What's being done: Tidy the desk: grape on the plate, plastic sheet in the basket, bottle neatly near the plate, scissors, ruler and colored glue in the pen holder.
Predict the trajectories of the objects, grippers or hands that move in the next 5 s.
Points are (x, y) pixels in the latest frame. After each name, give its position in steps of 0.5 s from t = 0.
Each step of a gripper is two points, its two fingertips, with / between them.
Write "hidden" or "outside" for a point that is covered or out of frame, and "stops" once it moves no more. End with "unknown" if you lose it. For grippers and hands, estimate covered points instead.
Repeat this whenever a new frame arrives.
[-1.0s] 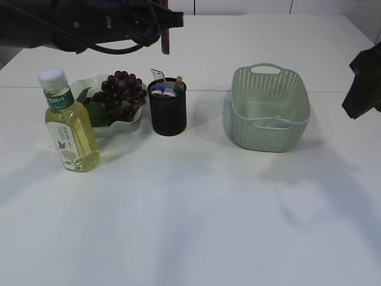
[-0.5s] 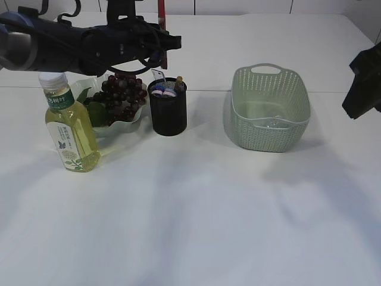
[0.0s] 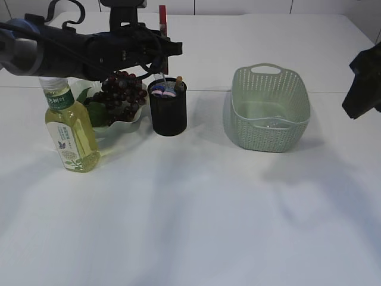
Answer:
red glue pen: (164, 40) (164, 42) (167, 44) (170, 45) (169, 50) (171, 84) (171, 101) stops
robot's left gripper: (165, 42)/(168, 42) (164, 46)/(168, 46) (164, 46)/(168, 46) (169, 47)/(173, 47) (168, 51)/(173, 51) (166, 54)/(176, 54) (151, 44)/(163, 45) outside outside outside outside
robot's right gripper: (351, 111)/(374, 104) (350, 111)/(373, 104) (350, 111)/(373, 104) (350, 111)/(373, 104) (350, 111)/(373, 104) (350, 111)/(373, 104) (351, 111)/(374, 104) (362, 104)/outside outside outside outside

